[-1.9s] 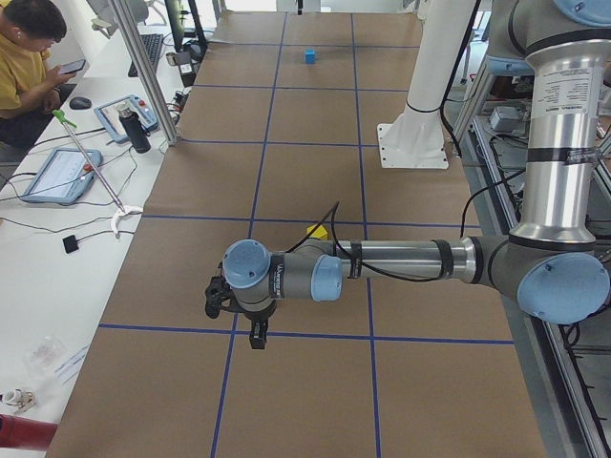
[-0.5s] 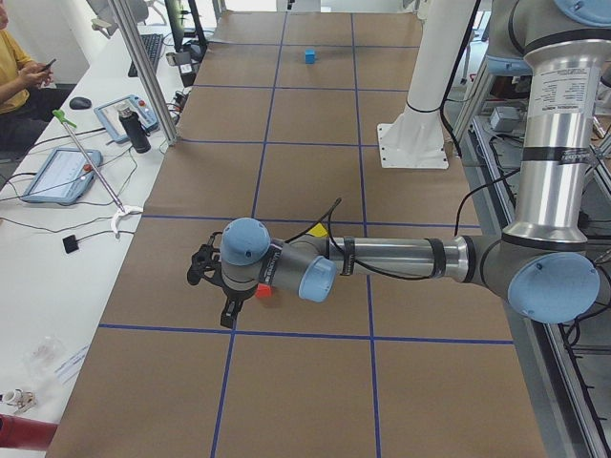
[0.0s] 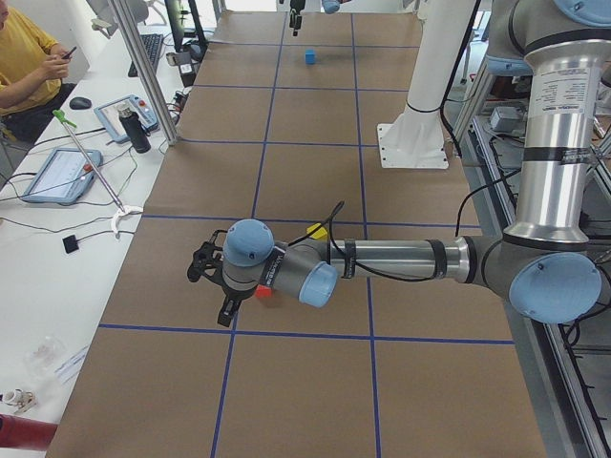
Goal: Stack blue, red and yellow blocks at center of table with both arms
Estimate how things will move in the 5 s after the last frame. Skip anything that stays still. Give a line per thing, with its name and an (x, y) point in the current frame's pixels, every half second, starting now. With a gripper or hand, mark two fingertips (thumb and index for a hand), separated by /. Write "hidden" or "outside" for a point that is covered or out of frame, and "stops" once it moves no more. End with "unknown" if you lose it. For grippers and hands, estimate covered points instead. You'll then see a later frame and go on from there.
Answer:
blue block: (309, 56) (309, 56) (309, 56) (309, 56) (307, 56) (295, 74) (283, 94) (284, 121) (286, 132) (289, 136) (292, 139)
hand on the left: (65, 55)/(72, 60) (76, 60)/(84, 65) (87, 64)/(95, 70) (96, 67)/(104, 73) (97, 68)/(106, 73) (97, 67)/(106, 72) (97, 66)/(107, 72) (97, 67)/(106, 72) (83, 57)/(92, 58) (64, 42)/(72, 36) (44, 27)/(52, 13)
hand on the right: (63, 51)/(70, 56) (75, 54)/(82, 60) (88, 57)/(94, 64) (97, 59)/(104, 67) (97, 58)/(106, 66) (97, 58)/(106, 65) (96, 57)/(106, 65) (96, 57)/(106, 65) (96, 58)/(104, 67) (96, 58)/(101, 70) (96, 59)/(98, 72)
robot's right gripper: (297, 39)/(294, 31) (309, 51)/(306, 43) (313, 57)/(310, 48) (313, 60)/(310, 52) (312, 60)/(310, 55) (296, 70)/(294, 65) (286, 100)/(286, 94) (286, 128)/(288, 121) (290, 142)/(292, 134) (294, 145)/(295, 135) (282, 130)/(285, 118)

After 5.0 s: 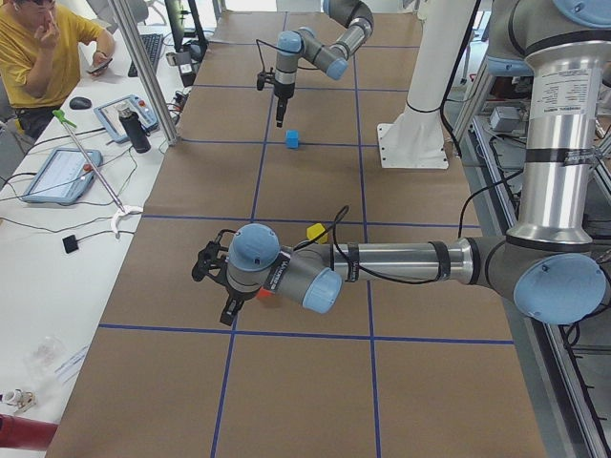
red block: (262, 285) (262, 285) (262, 285) (262, 285) (262, 285) (261, 279) (259, 263) (264, 216) (271, 158) (280, 139) (289, 127)
hand on the left: (43, 27)/(51, 12) (44, 26)/(50, 11) (45, 25)/(50, 10) (44, 24)/(50, 10) (44, 23)/(50, 9) (48, 26)/(55, 15) (57, 33)/(69, 31) (63, 38)/(74, 38) (68, 43)/(75, 42) (63, 39)/(72, 39) (57, 33)/(67, 34)
robot's left gripper: (230, 315)/(246, 283) (224, 286)/(241, 256) (232, 292)/(239, 262) (248, 299)/(252, 273) (256, 297)/(259, 272) (259, 299)/(262, 275) (259, 279)/(261, 265) (251, 224)/(253, 211) (270, 163)/(270, 154) (279, 133)/(278, 125) (290, 129)/(289, 121)
robot's right gripper: (281, 128)/(284, 116) (261, 82)/(263, 72) (266, 54)/(264, 45) (277, 39)/(272, 30) (284, 36)/(278, 28) (284, 36)/(279, 28) (284, 36)/(279, 28) (286, 37)/(281, 28) (289, 33)/(285, 24) (298, 21)/(294, 12) (307, 16)/(302, 7)

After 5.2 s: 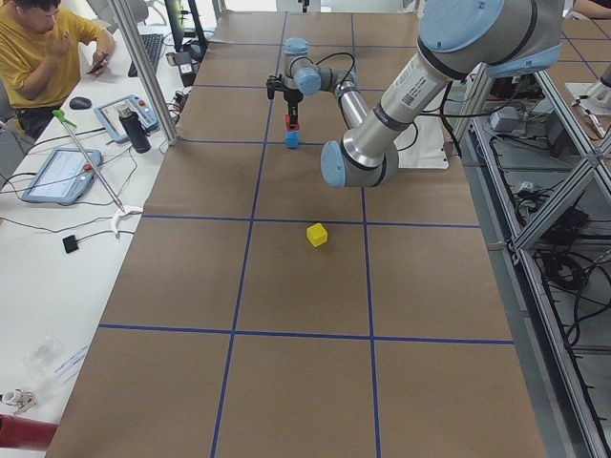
hand on the left: (55, 32)/(66, 32) (59, 36)/(69, 38) (63, 41)/(71, 43) (69, 49)/(78, 53) (80, 68)/(92, 74) (83, 68)/(94, 73) stops
robot's left gripper: (292, 130)/(292, 122) (292, 133)/(292, 125) (291, 134)/(291, 126) (291, 134)/(292, 126) (292, 134)/(293, 126) (293, 134)/(293, 125) (292, 133)/(292, 123) (286, 132)/(288, 117) (294, 167)/(299, 151) (308, 200)/(315, 184) (318, 208)/(313, 190)

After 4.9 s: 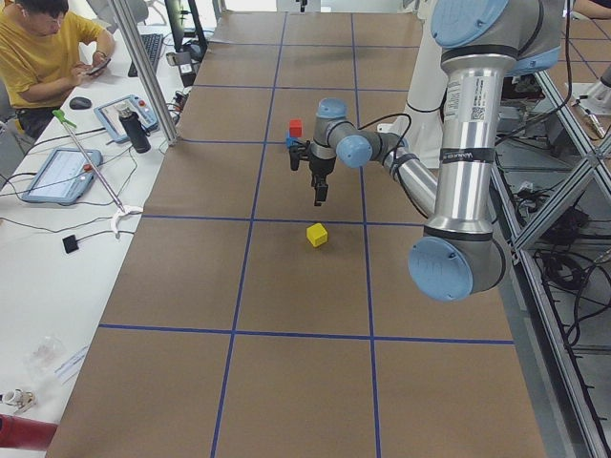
yellow block: (317, 235) (317, 235) (317, 235) (317, 235) (317, 235) (314, 221) (303, 191) (283, 139) (284, 123) (286, 113) (290, 115)
hand on the left: (83, 65)/(94, 69) (84, 64)/(96, 68) (84, 64)/(96, 70) (83, 65)/(95, 72) (82, 66)/(94, 75) (79, 63)/(89, 74) (71, 53)/(80, 60) (55, 31)/(62, 28) (52, 34)/(59, 27) (51, 37)/(58, 28) (55, 40)/(62, 35)
robot's left gripper: (317, 207)/(314, 189) (316, 223)/(311, 204) (319, 235)/(315, 215) (318, 238)/(314, 219) (317, 244)/(313, 225) (317, 238)/(314, 226) (304, 195)/(301, 185) (280, 141)/(280, 132) (279, 118)/(280, 110) (287, 121)/(287, 113) (293, 123)/(293, 115)

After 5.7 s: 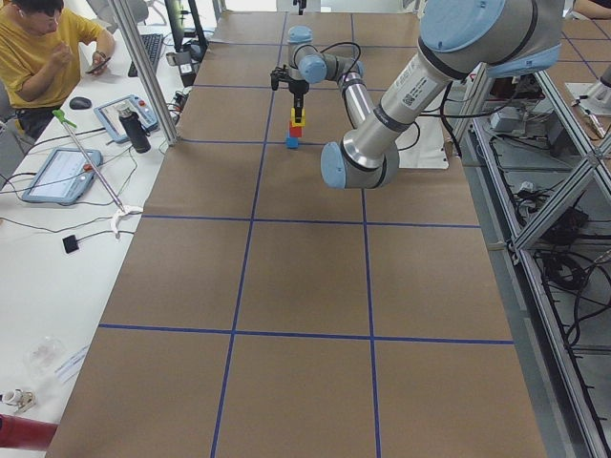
hand on the left: (60, 44)/(68, 46) (70, 50)/(79, 52) (79, 56)/(90, 58) (85, 61)/(96, 63) (82, 62)/(93, 65) (79, 64)/(90, 67) stops
robot's left gripper: (298, 124)/(299, 116) (297, 124)/(297, 116) (296, 124)/(297, 116) (295, 126)/(296, 118) (295, 126)/(295, 119) (295, 126)/(296, 113) (292, 118)/(293, 104) (286, 125)/(289, 109) (262, 178)/(275, 162) (245, 260)/(262, 236) (263, 346)/(274, 311)
robot's right gripper: (303, 18)/(297, 9) (303, 18)/(297, 9) (302, 18)/(297, 9) (302, 18)/(297, 9) (302, 18)/(297, 9) (302, 18)/(297, 9) (302, 18)/(297, 9) (302, 19)/(297, 10) (302, 13)/(298, 4) (303, 2)/outside (305, 1)/outside

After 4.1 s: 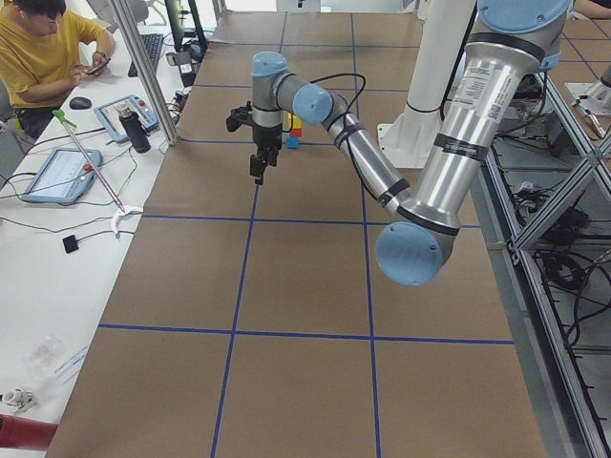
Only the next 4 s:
robot's left gripper: (259, 188)/(272, 171) (247, 276)/(263, 250) (266, 348)/(277, 313) (272, 347)/(282, 311) (269, 340)/(280, 305) stops

